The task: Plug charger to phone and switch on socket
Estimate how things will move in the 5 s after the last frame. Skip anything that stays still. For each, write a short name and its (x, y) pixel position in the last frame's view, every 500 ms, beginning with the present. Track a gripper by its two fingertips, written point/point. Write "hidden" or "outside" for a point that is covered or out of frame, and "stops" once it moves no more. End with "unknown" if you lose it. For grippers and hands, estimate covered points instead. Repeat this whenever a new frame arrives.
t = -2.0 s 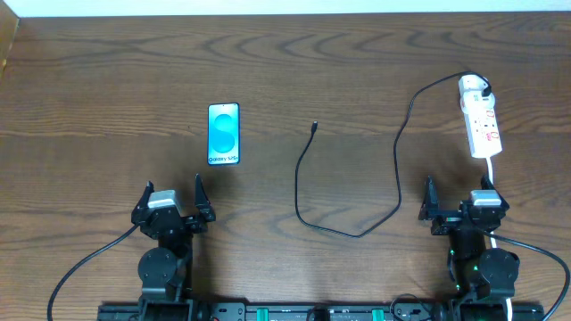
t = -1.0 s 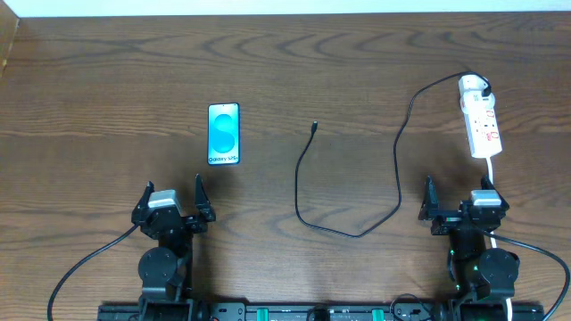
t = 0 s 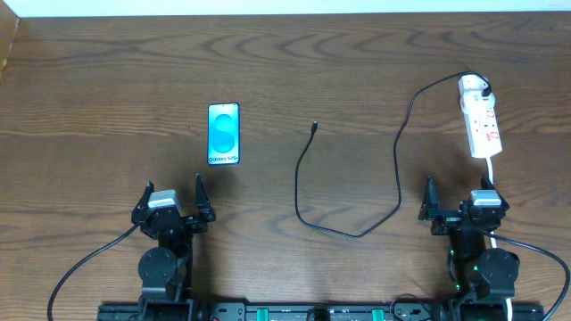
robot's left gripper: (153, 184)/(197, 180) (153, 184)/(197, 180) (153, 184)/(197, 180) (152, 183)/(197, 179) (153, 182)/(198, 178) (158, 163)/(204, 162) (168, 139)/(213, 142) (175, 109)/(219, 111) (179, 96)/(222, 96) (184, 99)/(225, 98) (192, 108)/(231, 107)

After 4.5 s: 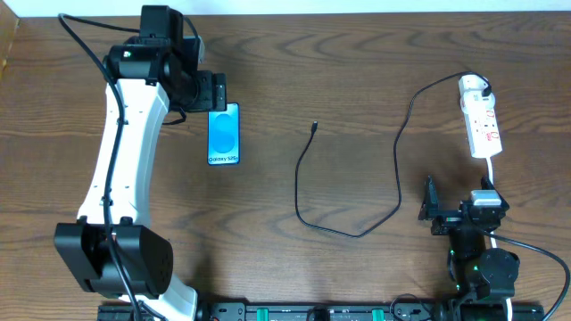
robot's left gripper: (184, 99)/(225, 99) (191, 106)/(230, 105) (198, 114)/(234, 112) (202, 126)/(237, 124) (204, 130)/(238, 128) (208, 132)/(242, 130) (208, 134)/(242, 132) (208, 135)/(242, 134) (210, 136)/(244, 135) stops

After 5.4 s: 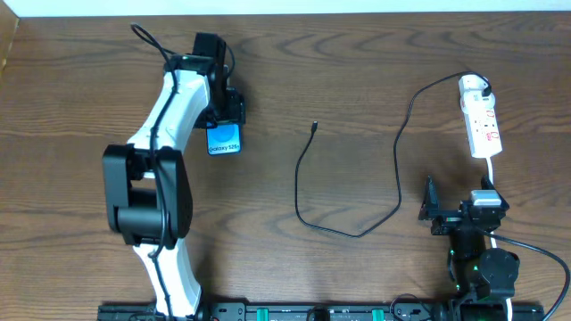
blue-screen smartphone: (222, 123) (234, 126) (249, 127) (250, 126) (251, 124) (257, 122) (266, 121) (275, 119) (283, 119) (286, 118) (290, 117)
robot's left gripper: (209, 121)/(239, 120) (225, 125)/(253, 116) (242, 127)/(267, 114) (243, 127)/(268, 114) (245, 131)/(267, 110) (256, 133)/(274, 108) (265, 135)/(280, 107) (276, 134)/(288, 103) (281, 133)/(291, 101) stops

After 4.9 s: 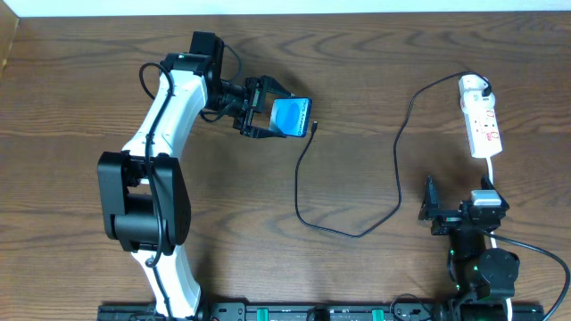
blue-screen smartphone: (290, 117) (290, 116) (290, 116) (290, 116) (290, 116) (290, 116) (290, 116) (283, 119) (275, 122) (267, 126) (263, 128)
robot's left gripper: (285, 132)/(294, 99) (286, 132)/(293, 99) (286, 132)/(293, 99) (286, 132)/(293, 99) (286, 132)/(293, 99) (286, 132)/(293, 99) (286, 132)/(293, 99) (286, 132)/(293, 99) (284, 133)/(292, 100) (262, 140)/(274, 111) (255, 141)/(268, 113)
robot's right gripper: (432, 178)/(481, 178) (431, 178)/(481, 178) (431, 178)/(481, 178) (431, 178)/(481, 178) (431, 178)/(481, 178) (432, 178)/(481, 178) (432, 178)/(481, 178) (432, 178)/(481, 178) (431, 177)/(481, 177) (416, 182)/(462, 176) (415, 142)/(458, 136)

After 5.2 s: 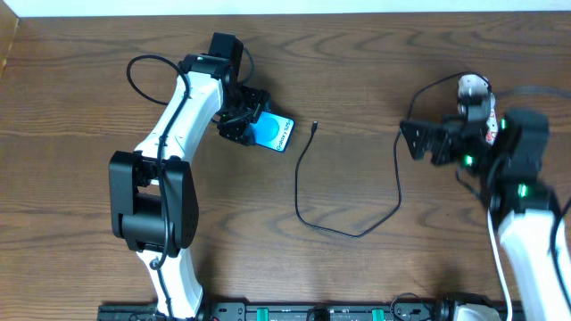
blue-screen smartphone: (262, 128) (262, 128) (263, 128) (263, 127) (269, 129) (280, 135) (283, 137) (284, 137) (285, 135) (289, 132) (304, 115)
robot's left gripper: (254, 141)/(268, 113) (254, 141)/(268, 113) (255, 140)/(267, 112) (257, 140)/(267, 111) (263, 141)/(273, 112) (277, 146)/(289, 118) (281, 148)/(293, 120) (281, 149)/(293, 120) (281, 148)/(293, 120) (283, 140)/(292, 118) (288, 131)/(297, 109)
robot's right gripper: (404, 123)/(440, 118) (373, 109)/(395, 105) (348, 103)/(368, 106) (302, 111)/(318, 119) (284, 119)/(301, 126) (281, 122)/(297, 127) (282, 123)/(296, 128) (280, 129)/(292, 133) (282, 133)/(285, 133) (283, 129)/(283, 129) (311, 107)/(311, 107)

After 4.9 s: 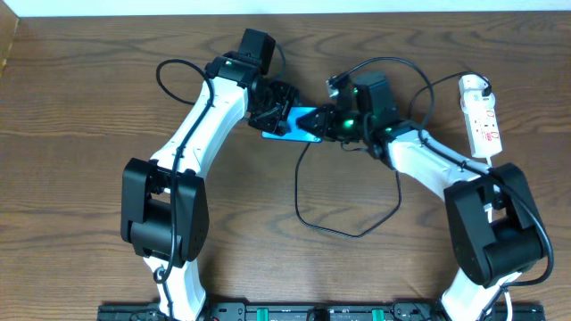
blue-screen smartphone: (296, 124) (334, 77) (340, 62) (331, 62) (321, 63) (314, 63) (313, 62) (305, 61) (262, 77) (255, 82) (244, 82)
robot's left gripper: (289, 131)/(298, 108) (291, 117)/(308, 87) (307, 72)/(321, 46) (309, 59)/(318, 40) (305, 53)/(310, 39) (304, 50)/(307, 42) (305, 46)/(306, 45) (296, 47)/(296, 45) (261, 64)/(262, 63) (258, 72)/(258, 71) (249, 68)/(249, 66)
robot's right gripper: (299, 118)/(299, 118) (336, 71)/(336, 71) (340, 56)/(340, 56) (323, 57)/(323, 57) (320, 56)/(320, 56) (309, 57)/(309, 58) (310, 56)/(310, 56) (311, 48)/(306, 68) (335, 72)/(343, 97) (332, 113)/(348, 123) (318, 114)/(340, 120)

